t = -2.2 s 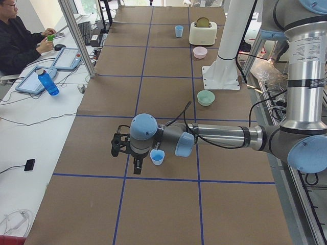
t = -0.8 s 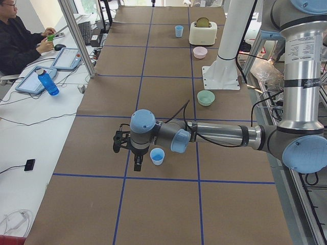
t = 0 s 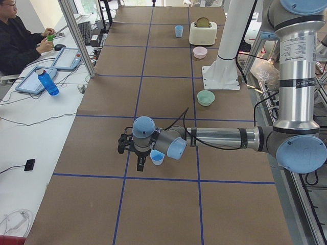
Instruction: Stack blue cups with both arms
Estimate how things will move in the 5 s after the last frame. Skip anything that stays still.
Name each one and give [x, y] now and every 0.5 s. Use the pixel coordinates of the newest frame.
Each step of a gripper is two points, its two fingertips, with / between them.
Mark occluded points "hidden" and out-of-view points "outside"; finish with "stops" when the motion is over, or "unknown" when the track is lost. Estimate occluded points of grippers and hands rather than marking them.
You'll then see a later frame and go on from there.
light blue cup: [157, 157] [157, 157] [157, 157] [157, 157] [157, 157] [157, 157] [157, 157] [157, 157] [157, 155] [153, 139] [149, 123]
robot's left gripper: [141, 167]/[144, 151] [143, 167]/[146, 151] [147, 169]/[150, 153] [149, 170]/[153, 154] [150, 169]/[154, 153] [150, 169]/[155, 154] [150, 170]/[154, 155] [150, 168]/[154, 154] [152, 165]/[153, 158] [152, 160]/[152, 160] [147, 137]/[147, 137]

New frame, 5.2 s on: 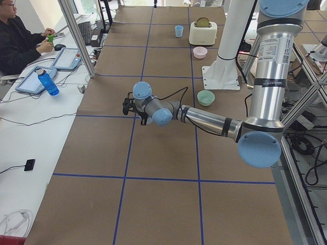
light blue cup: [147, 116] [151, 100] [155, 84] [159, 68] stops
robot's left gripper: [145, 122]/[145, 121] [148, 89]/[148, 89] [156, 74]/[156, 74] [161, 69]/[161, 69] stops
robot's right gripper: [155, 8]/[155, 4] [160, 13]/[160, 9] [165, 19]/[164, 15] [169, 22]/[168, 18] [172, 24]/[171, 20] [175, 27]/[173, 23] [177, 27]/[176, 23] [178, 27]/[176, 23] [177, 28]/[176, 24] [178, 29]/[176, 26] [178, 29]/[177, 28]

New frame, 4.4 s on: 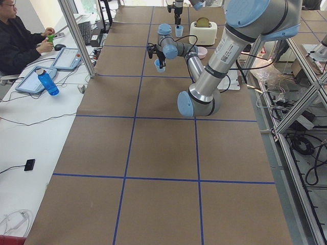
light blue cup: [160, 65] [160, 66] [160, 67] [162, 68] [163, 69] [164, 71] [165, 72] [166, 72] [166, 72] hidden hidden
light blue cup: [179, 31] [179, 31] [176, 31] [172, 31] [167, 30] [163, 30] [160, 29] [160, 29] [158, 30] [154, 32] [150, 34]
robot's left gripper: [161, 68]/[161, 68] [161, 69]/[161, 69] [161, 69]/[160, 69] [161, 71]/[161, 70] [164, 72]/[164, 72] [166, 74]/[166, 73] [166, 74]/[166, 74] [167, 75]/[166, 72] [168, 75]/[167, 66] [160, 75]/[160, 65] [149, 88]/[151, 77]
robot's right gripper: [178, 29]/[176, 25] [178, 30]/[177, 27] [177, 29]/[177, 29] [172, 30]/[172, 30] [164, 27]/[164, 27] [160, 26]/[160, 26] [159, 26]/[159, 26] [159, 26]/[159, 26] [156, 24]/[156, 24] [151, 24]/[151, 24] [150, 31]/[150, 31]

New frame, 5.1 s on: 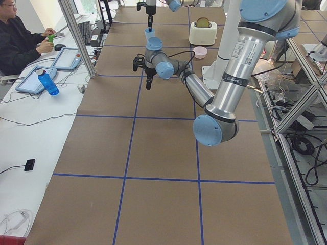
light blue cup: [150, 35] [154, 41] [158, 47] [162, 53] [165, 56] [166, 59] [167, 61] [167, 62] stops
robot's left gripper: [148, 89]/[150, 79] [139, 103]/[142, 91] [131, 117]/[135, 103] [131, 126]/[135, 111] [134, 133]/[138, 118] [135, 136]/[139, 120] stops
robot's right gripper: [150, 32]/[150, 32] [154, 40]/[154, 40] [159, 47]/[159, 47] [162, 50]/[162, 50] [166, 54]/[166, 54] [168, 56]/[168, 56] [168, 58]/[168, 58] [167, 59]/[167, 59] stops

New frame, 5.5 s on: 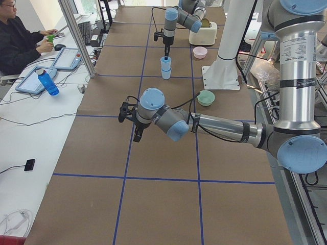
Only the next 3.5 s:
light blue cup: [166, 64] [166, 66] [166, 69] stops
robot's left gripper: [136, 138]/[140, 122] [136, 138]/[140, 122] [136, 138]/[140, 122] [136, 139]/[140, 123] [138, 141]/[142, 125] [140, 143]/[144, 126] [145, 146]/[149, 129] [149, 147]/[152, 130]
robot's right gripper: [166, 60]/[166, 60] [165, 61]/[165, 60] [164, 62]/[165, 58] [155, 52]/[155, 46] [144, 26]/[144, 22] [148, 13]/[147, 8] [152, 4]/outside [153, 2]/outside

